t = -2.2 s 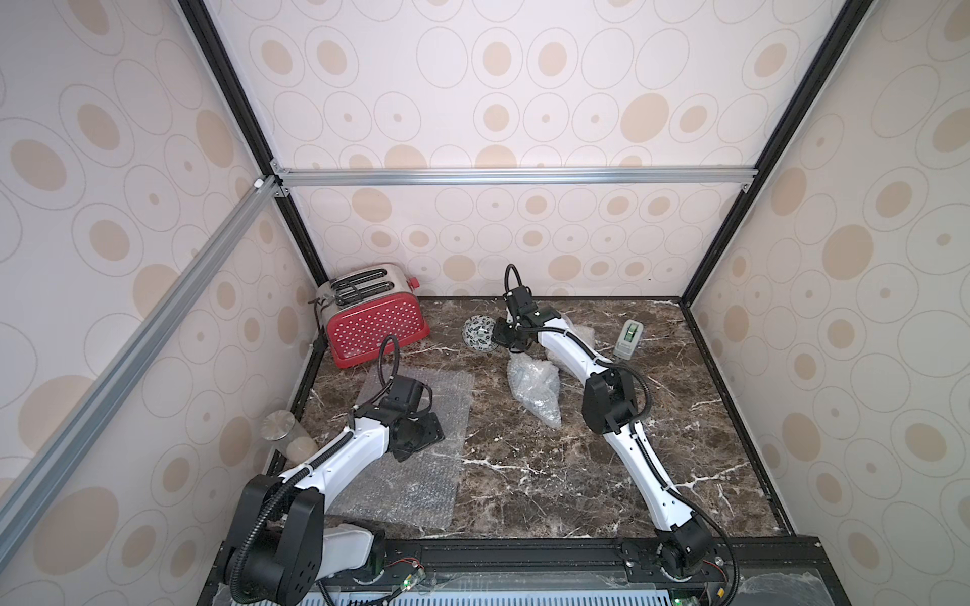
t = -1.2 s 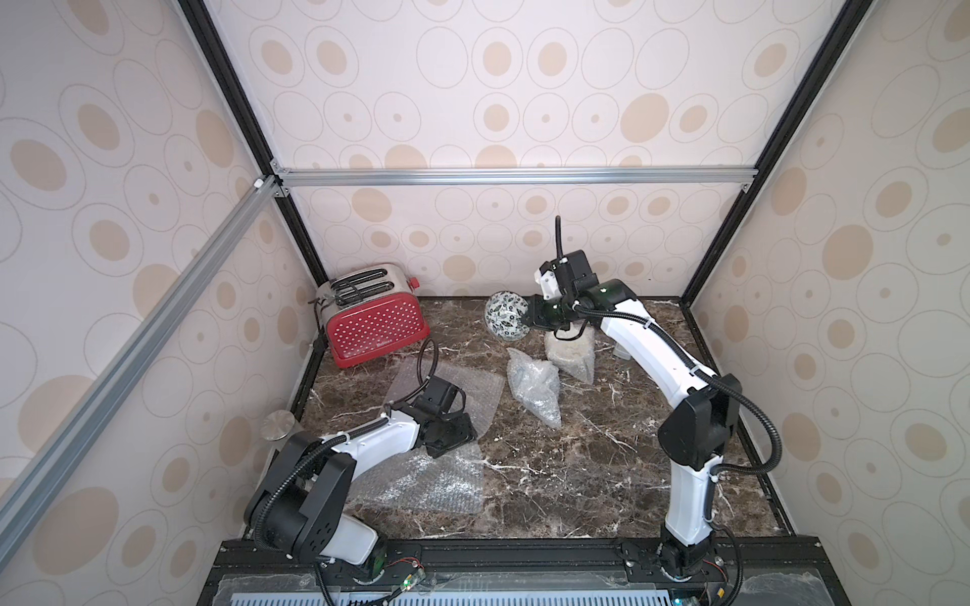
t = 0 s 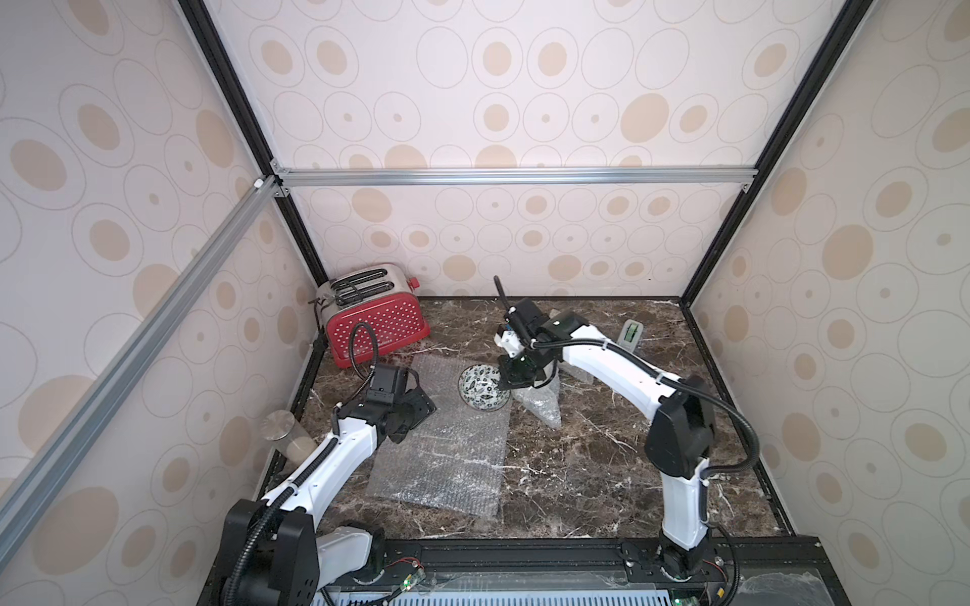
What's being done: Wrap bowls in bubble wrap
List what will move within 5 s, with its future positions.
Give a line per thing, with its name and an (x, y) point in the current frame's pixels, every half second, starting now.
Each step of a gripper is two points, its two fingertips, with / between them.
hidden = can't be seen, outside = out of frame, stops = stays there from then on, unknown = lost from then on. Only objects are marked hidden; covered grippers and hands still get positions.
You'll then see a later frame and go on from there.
black-and-white patterned bowl: (483, 386) (461, 399) (452, 406) (452, 408) (452, 410) (453, 412) (454, 414) (457, 418) (461, 422) stops
bubble wrap sheet: (446, 435) (446, 435) (446, 435) (446, 435) (446, 435) (446, 434) (447, 434) (450, 438) (455, 445) stops
left gripper: (429, 403)/(433, 411) (414, 406)/(418, 414) (409, 408)/(413, 415) (410, 408)/(415, 415) (412, 408)/(416, 415) (411, 410)/(416, 418) (410, 414)/(414, 421) (412, 405)/(416, 412) (415, 387)/(420, 393) (418, 372)/(423, 378) (418, 370)/(423, 376)
right gripper: (500, 379)/(500, 386) (475, 391)/(477, 398) (470, 417)/(474, 425) (478, 454)/(483, 461) (486, 491)/(492, 497) (491, 502)/(497, 508) (494, 507)/(500, 512) (502, 487)/(507, 492) (512, 449)/(517, 455) (523, 420)/(528, 427) (539, 425)/(543, 432)

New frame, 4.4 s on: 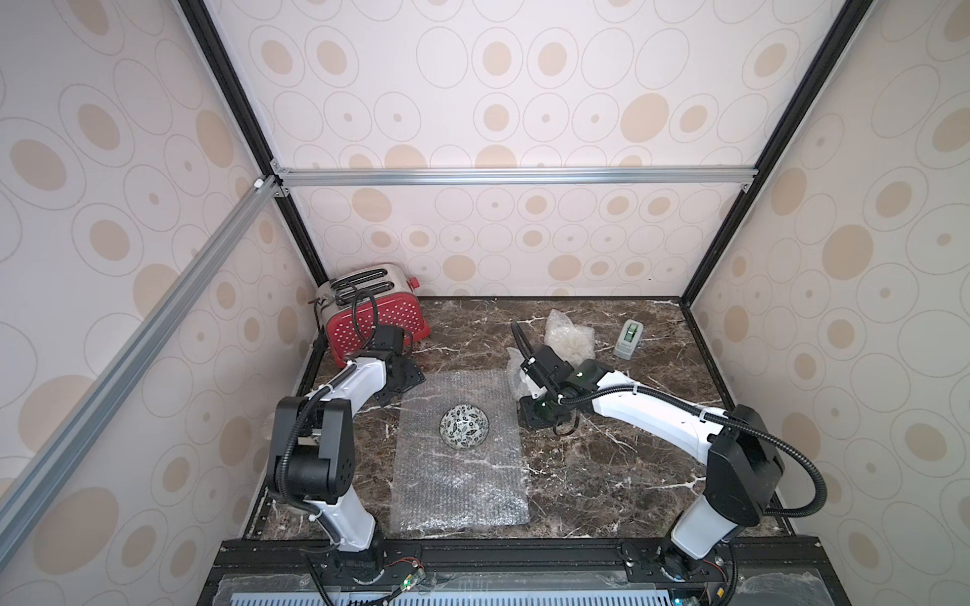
bubble wrap sheet: (459, 451) (459, 451) (459, 451) (459, 450) (459, 449) (460, 450) (461, 454) (463, 459) (464, 465) (464, 470) (464, 473)
grayish bubble-wrapped bundle: (533, 385) (533, 385) (533, 385) (531, 383) (524, 365) (519, 348) (517, 340) stops
left gripper: (418, 373)/(423, 379) (418, 371)/(423, 377) (418, 369)/(423, 375) (415, 365)/(420, 371) (414, 365)/(418, 371) (416, 374)/(420, 382) (421, 389)/(424, 397) (435, 408)/(438, 416) (460, 437)/(462, 444) stops
right gripper: (520, 420)/(524, 426) (536, 424)/(540, 431) (552, 428)/(556, 435) (546, 423)/(550, 430) (531, 399)/(535, 406) (524, 377)/(527, 384) (524, 363)/(527, 369) (515, 354)/(518, 360) (490, 369)/(493, 375) (468, 401)/(472, 407) (460, 419)/(465, 425)

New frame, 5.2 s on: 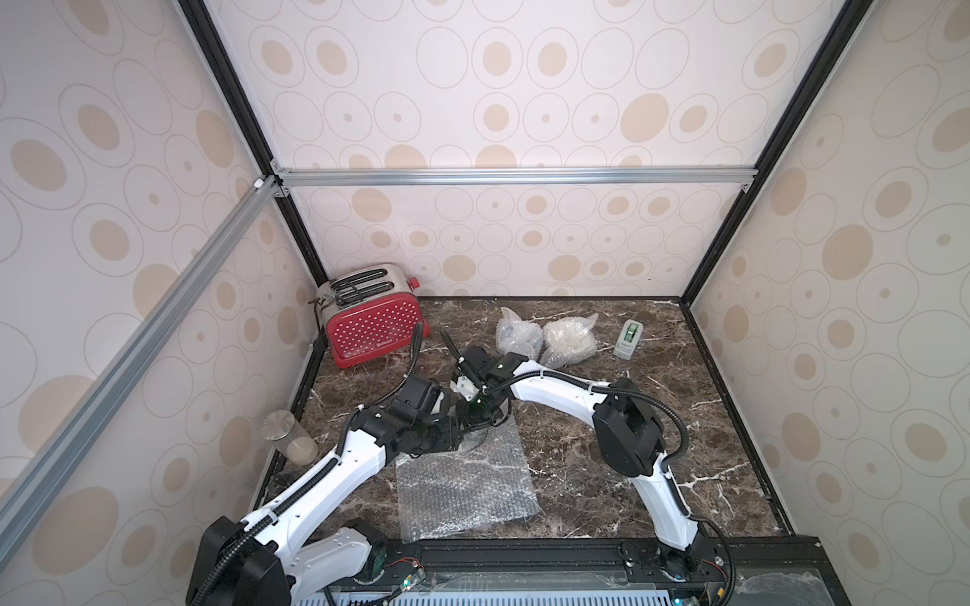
bubble wrap sheet: (464, 473) (464, 473) (464, 473) (465, 470) (465, 467) (465, 467) (465, 467) (458, 473) (462, 475) (474, 471) (494, 464)
right gripper: (461, 423)/(465, 429) (459, 430)/(464, 436) (459, 430)/(464, 436) (478, 400)/(483, 406) (512, 389)/(517, 396) (518, 387)/(521, 394) (513, 387)/(516, 393) (479, 414)/(483, 419) (465, 425)/(469, 430) (465, 417)/(469, 423) (468, 410)/(473, 416)

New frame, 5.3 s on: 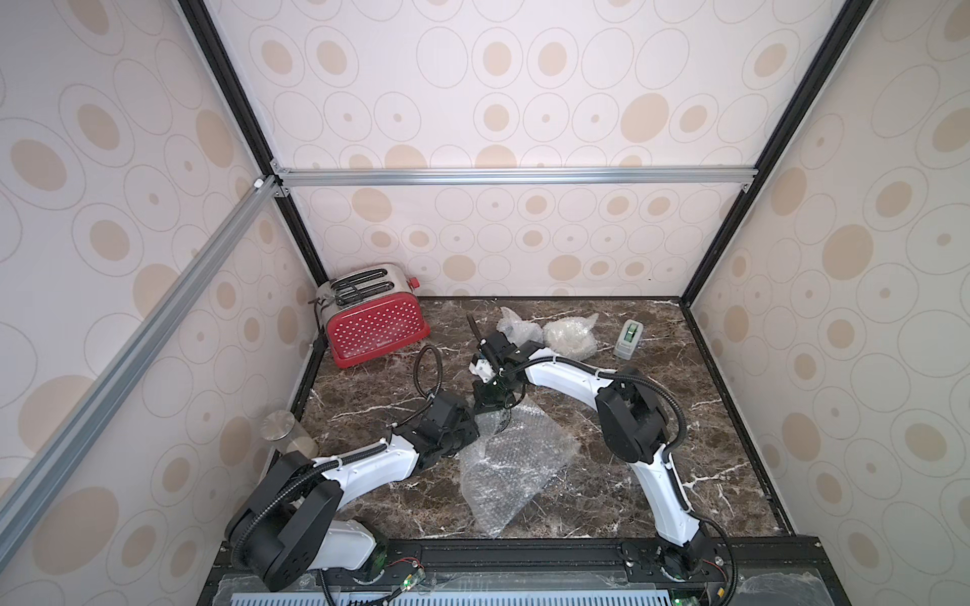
bubble wrap sheet: (512, 458) (515, 454) (515, 454) (513, 456) (512, 456) (512, 450) (511, 442) (511, 439) (511, 438) (511, 438) (499, 439)
left gripper: (474, 429)/(477, 436) (473, 414)/(474, 430) (479, 396)/(479, 409) (484, 392)/(483, 402) (484, 401)/(482, 409) (476, 406)/(475, 414) (466, 409)/(466, 418) stops
right gripper: (474, 408)/(479, 414) (482, 409)/(487, 415) (483, 412)/(488, 418) (485, 412)/(489, 417) (486, 412)/(491, 417) (518, 409)/(523, 417) (557, 405)/(563, 418) (571, 398)/(578, 414) (567, 391)/(577, 408) (555, 395)/(559, 401) (517, 376)/(518, 380)

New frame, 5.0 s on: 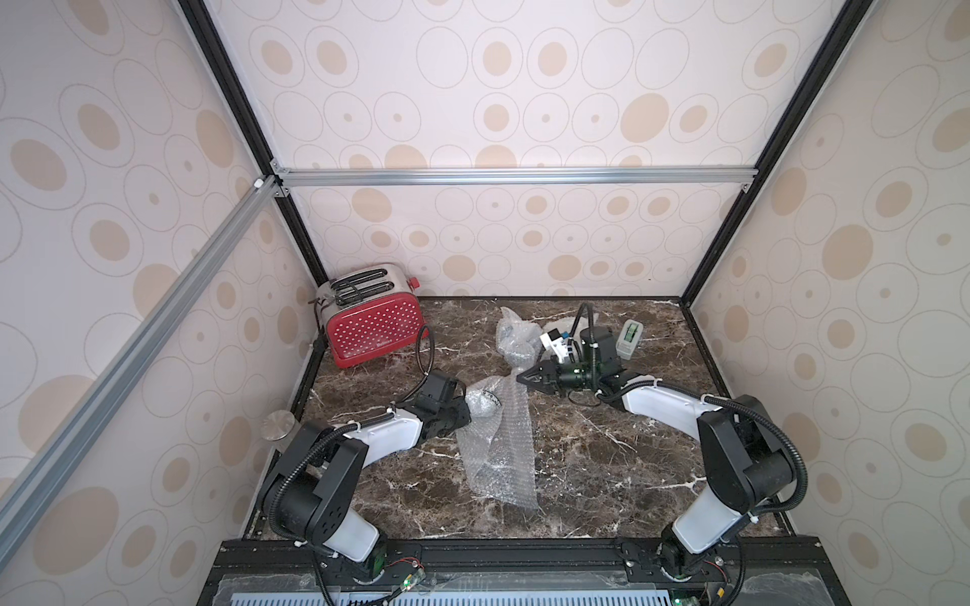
right gripper: (517, 376)/(518, 380) (476, 409)/(479, 414) (470, 406)/(474, 412) (468, 411)/(473, 417) (468, 411)/(473, 417) (468, 412)/(473, 418) (468, 412)/(473, 418) (468, 412)/(473, 418) (469, 411)/(474, 417) (485, 401)/(489, 407) (496, 406)/(501, 412)

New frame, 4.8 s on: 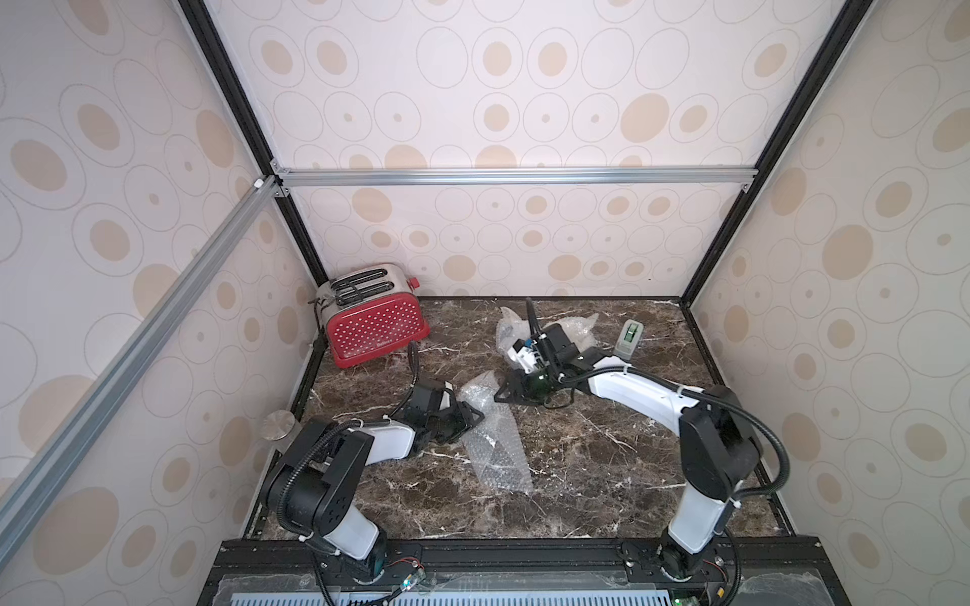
bubble wrap sheet: (493, 432) (493, 431) (493, 431) (493, 430) (483, 409) (480, 404) stops
left gripper: (479, 412)/(482, 418) (479, 412)/(481, 418) (479, 411)/(481, 417) (479, 411)/(480, 417) (472, 408)/(471, 417) (464, 405)/(464, 420) (461, 405)/(465, 420) (459, 407)/(464, 418) (461, 412)/(467, 419) (466, 407)/(472, 414) (462, 389)/(468, 401)
right gripper: (494, 395)/(499, 401) (500, 421)/(504, 427) (505, 447)/(510, 452) (511, 473)/(515, 477) (480, 409)/(483, 414) (470, 397)/(475, 403) stops

